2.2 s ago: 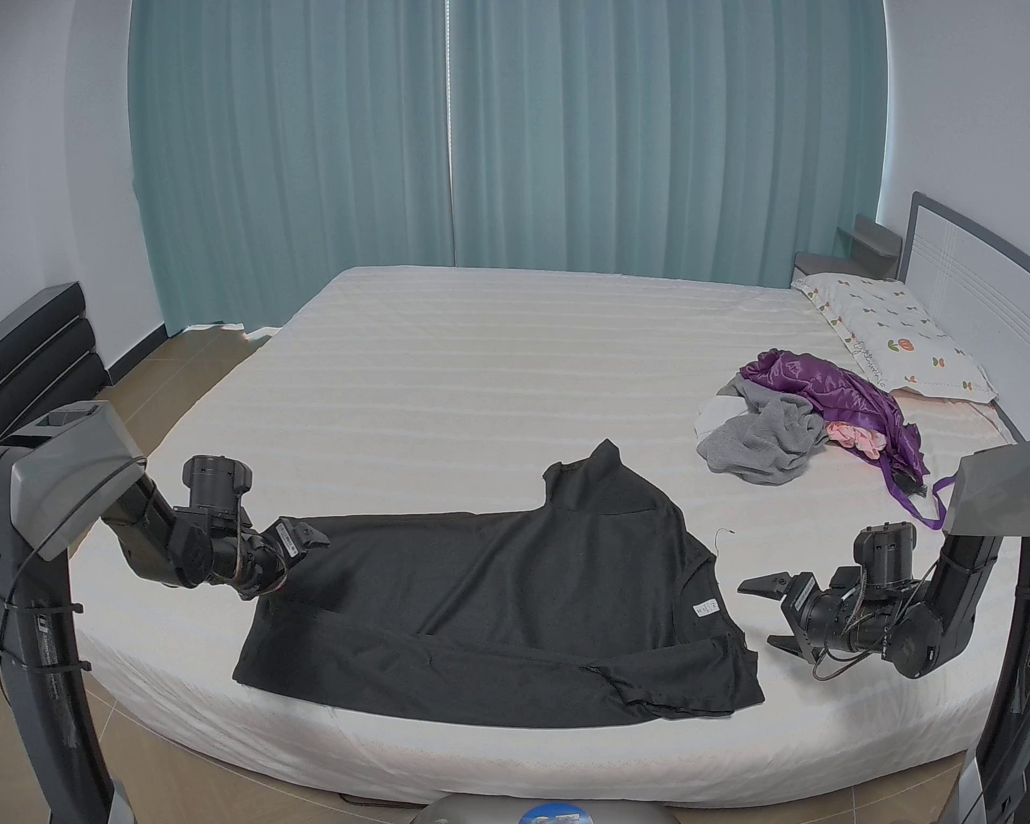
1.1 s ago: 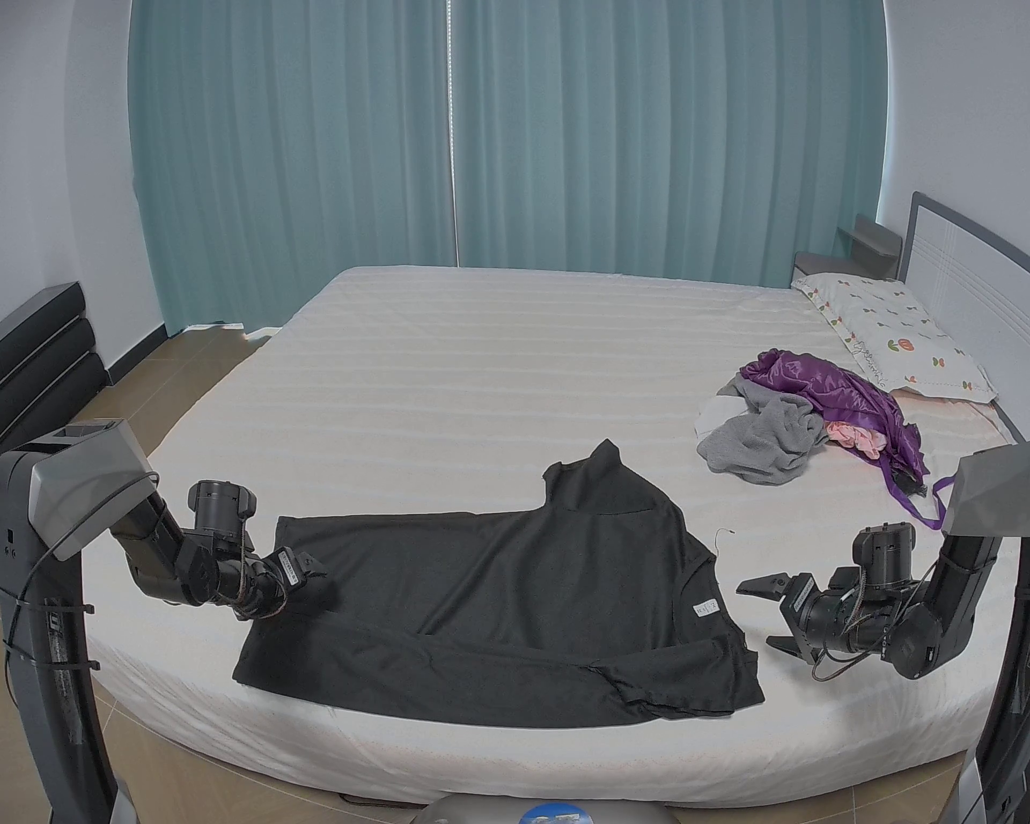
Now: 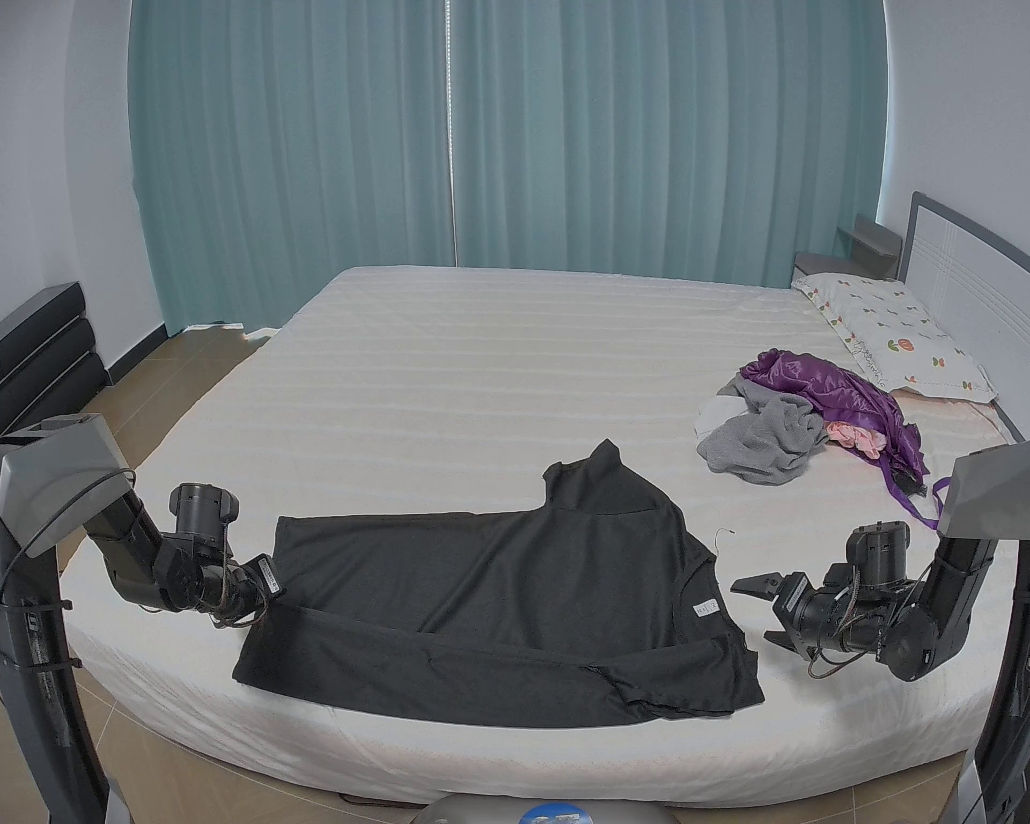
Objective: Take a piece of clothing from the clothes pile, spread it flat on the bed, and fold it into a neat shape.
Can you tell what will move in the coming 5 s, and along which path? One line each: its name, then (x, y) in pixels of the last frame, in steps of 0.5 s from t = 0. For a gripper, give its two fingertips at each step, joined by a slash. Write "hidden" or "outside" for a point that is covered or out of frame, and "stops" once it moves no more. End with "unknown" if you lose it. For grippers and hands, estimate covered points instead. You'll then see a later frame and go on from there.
robot's left gripper: (271, 596)/(274, 594) (261, 601)/(265, 599) (260, 607)/(263, 605) (257, 608)/(260, 606) (256, 609)/(260, 607) (254, 610)/(257, 608) (246, 608)/(249, 606) (231, 611)/(234, 609) (215, 625)/(219, 623) (209, 647)/(213, 645) (208, 659)/(211, 657)
robot's right gripper: (735, 588)/(767, 634) (699, 599)/(743, 625) (684, 632)/(731, 642) (687, 625)/(733, 636) (710, 638)/(720, 640) (728, 631)/(731, 632) (741, 621)/(743, 622) (757, 619)/(759, 620) (766, 621)/(768, 622) (783, 620)/(785, 621) (776, 640)/(779, 641)

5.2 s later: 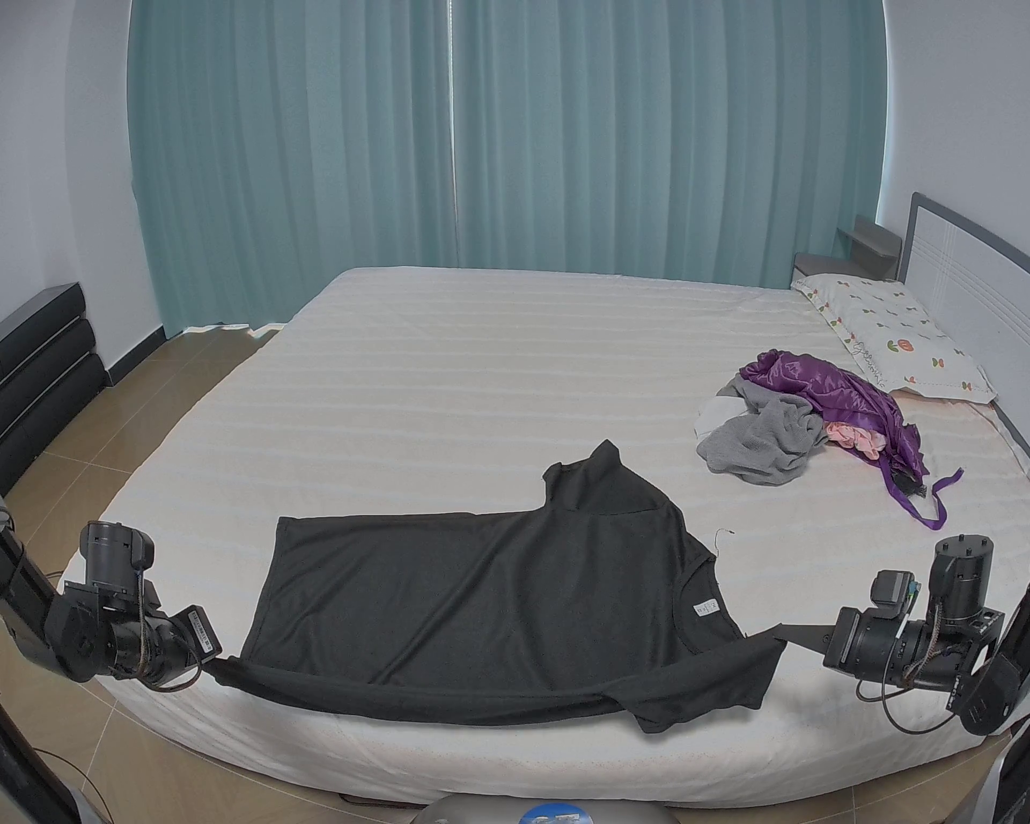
black T-shirt: (517, 608) (513, 607) (513, 607) (513, 607) (513, 607) (513, 607) (513, 607) (515, 609) (521, 618) (527, 628) (531, 634)
robot's left gripper: (209, 649)/(212, 648) (224, 629)/(227, 627) (249, 626)/(252, 625) (253, 631)/(266, 624) (234, 641)/(285, 606) (229, 630)/(273, 585) (224, 625)/(266, 578) (221, 620)/(262, 572) (225, 623)/(266, 575) (229, 597)/(271, 547) (265, 546)/(307, 501)
robot's right gripper: (779, 631)/(781, 632) (753, 600)/(755, 601) (729, 597)/(731, 598) (716, 594)/(721, 597) (701, 572)/(738, 607) (706, 566)/(735, 611) stops

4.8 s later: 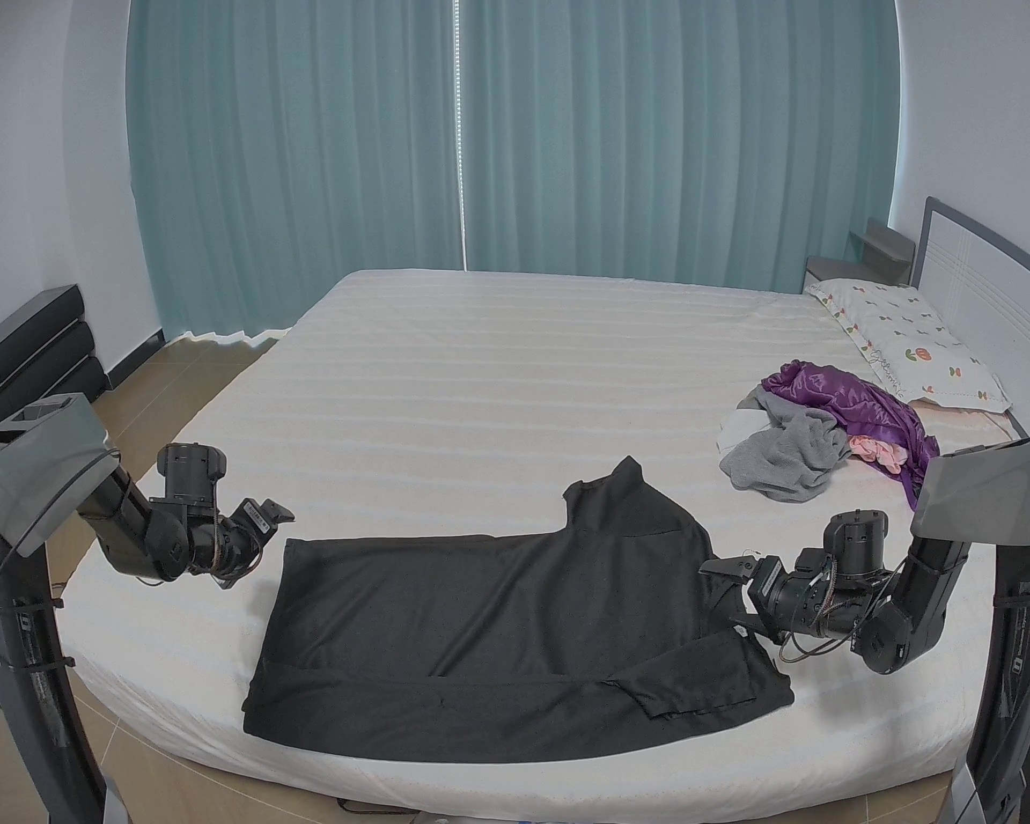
robot's left gripper: (249, 566)/(290, 517) (276, 545)/(320, 508) (285, 550)/(322, 520) (290, 531)/(292, 529) (282, 526)/(284, 524) (279, 527)/(281, 525) (279, 527)/(281, 525) (279, 527)/(281, 525) (274, 521)/(277, 518) (262, 516)/(264, 513) (260, 521)/(262, 518)
robot's right gripper: (704, 569)/(733, 615) (703, 570)/(732, 616) (704, 569)/(732, 615) (705, 556)/(735, 602) (678, 507)/(716, 548) (657, 470)/(701, 504) (653, 486)/(697, 516) (677, 503)/(679, 505) (692, 483)/(694, 485) (701, 467)/(703, 469) (709, 484)/(711, 486)

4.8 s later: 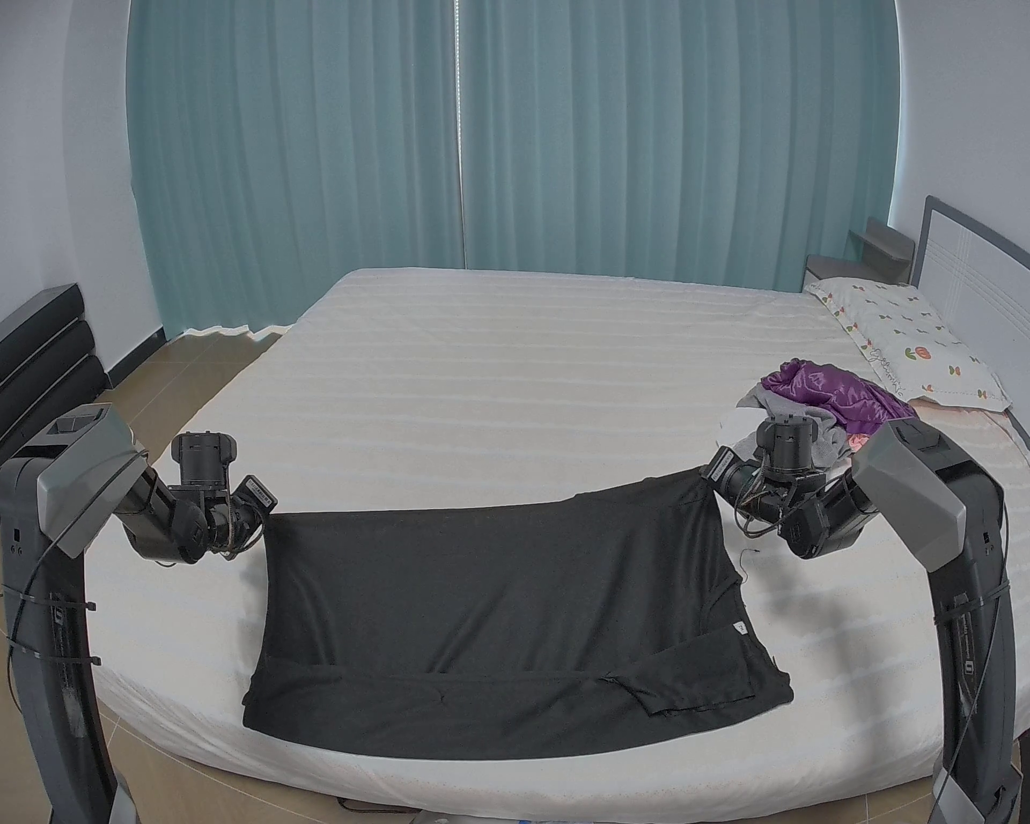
black T-shirt: (517, 620) (518, 633) (518, 642) (518, 652) (518, 661) stops
robot's left gripper: (260, 513)/(262, 511) (259, 537)/(262, 534) (255, 556)/(258, 554) (248, 580)/(250, 577) (243, 609)/(245, 608) (250, 648)/(254, 646) (229, 631)/(278, 594) (256, 602)/(304, 566) (268, 591)/(271, 589) (260, 591)/(262, 589) (260, 594)/(263, 592)
robot's right gripper: (708, 471)/(710, 473) (715, 502)/(717, 505) (722, 522)/(724, 524) (735, 551)/(737, 553) (742, 587)/(744, 588) (737, 610)/(742, 612) (724, 551)/(761, 581) (711, 543)/(746, 578) (712, 543)/(751, 578) (709, 552)/(738, 575) (734, 553)/(736, 555)

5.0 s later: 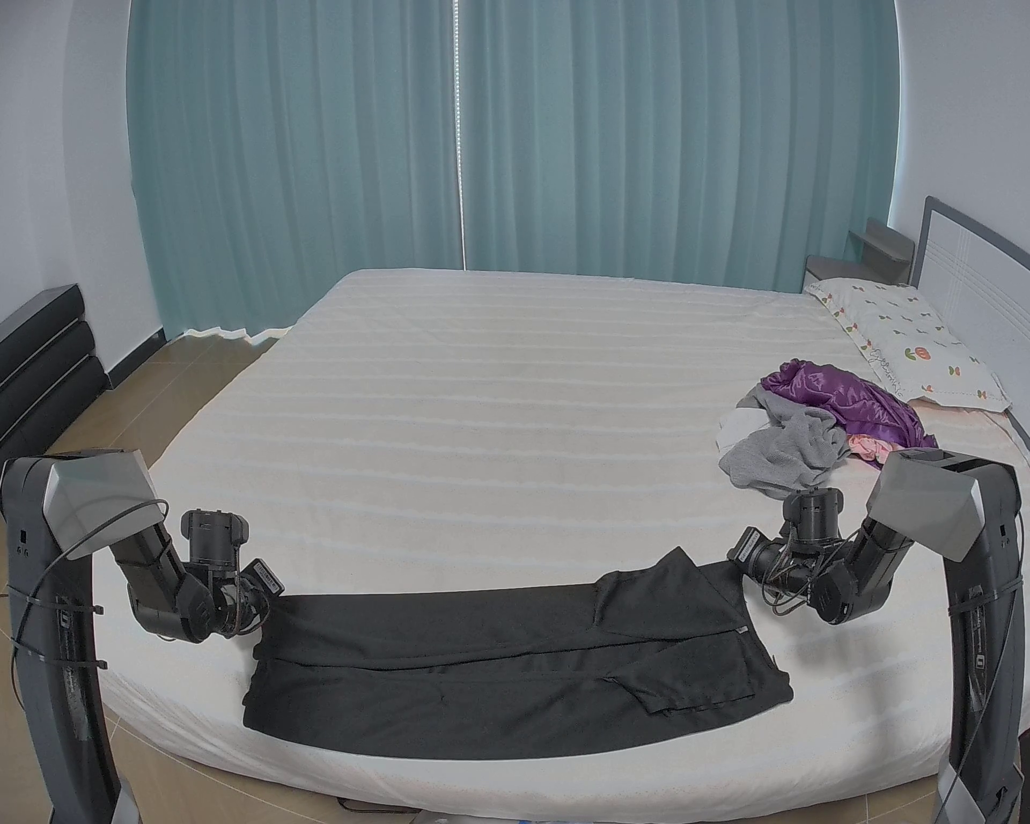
black T-shirt: (518, 663) (518, 662) (518, 663) (518, 663) (517, 664) (517, 665) (517, 666) (517, 666) (517, 661) (510, 639) (510, 639)
robot's left gripper: (260, 594)/(263, 592) (243, 610)/(281, 575) (237, 612)/(274, 565) (233, 609)/(270, 562) (233, 608)/(270, 561) (233, 608)/(270, 561) (234, 610)/(270, 563) (230, 620)/(269, 573) (236, 645)/(277, 598) stops
robot's right gripper: (734, 553)/(736, 555) (723, 527)/(751, 553) (699, 544)/(741, 566) (680, 584)/(724, 595) (711, 604)/(714, 604) (728, 608)/(730, 609) (729, 623)/(736, 624) (714, 590)/(755, 618) (709, 620)/(750, 662) (705, 622)/(745, 665) (726, 644)/(734, 652)

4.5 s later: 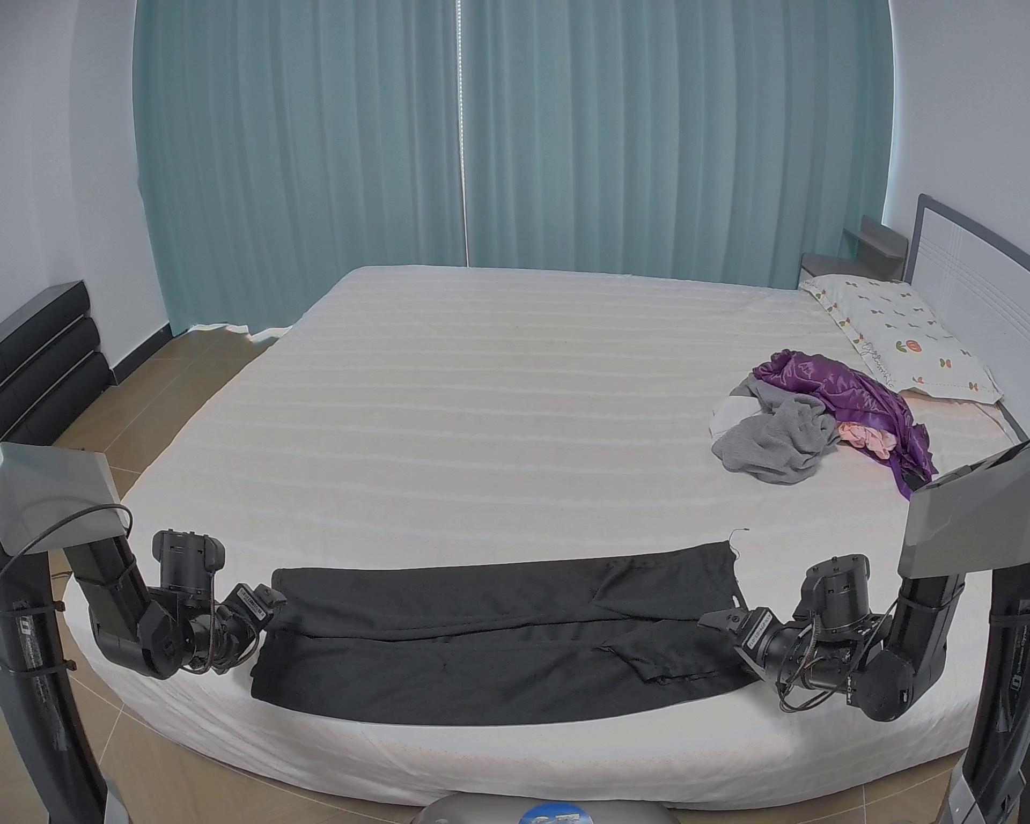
black T-shirt: (510, 639) (510, 639) (510, 639) (512, 646) (514, 654) (517, 661) (517, 663) (517, 663) (517, 663) (517, 663) (518, 645)
robot's left gripper: (240, 646)/(280, 599) (240, 646)/(281, 598) (240, 646)/(281, 598) (240, 646)/(281, 598) (239, 639)/(279, 591) (238, 635)/(282, 591) (251, 641)/(305, 618) (257, 648)/(314, 633) (287, 643)/(292, 642) stops
robot's right gripper: (705, 622)/(745, 665) (726, 644)/(734, 652) (740, 652)/(742, 654) (736, 653)/(757, 670) (758, 587)/(794, 632) (764, 580)/(796, 627) (759, 595)/(790, 640) (757, 598)/(787, 644) stops

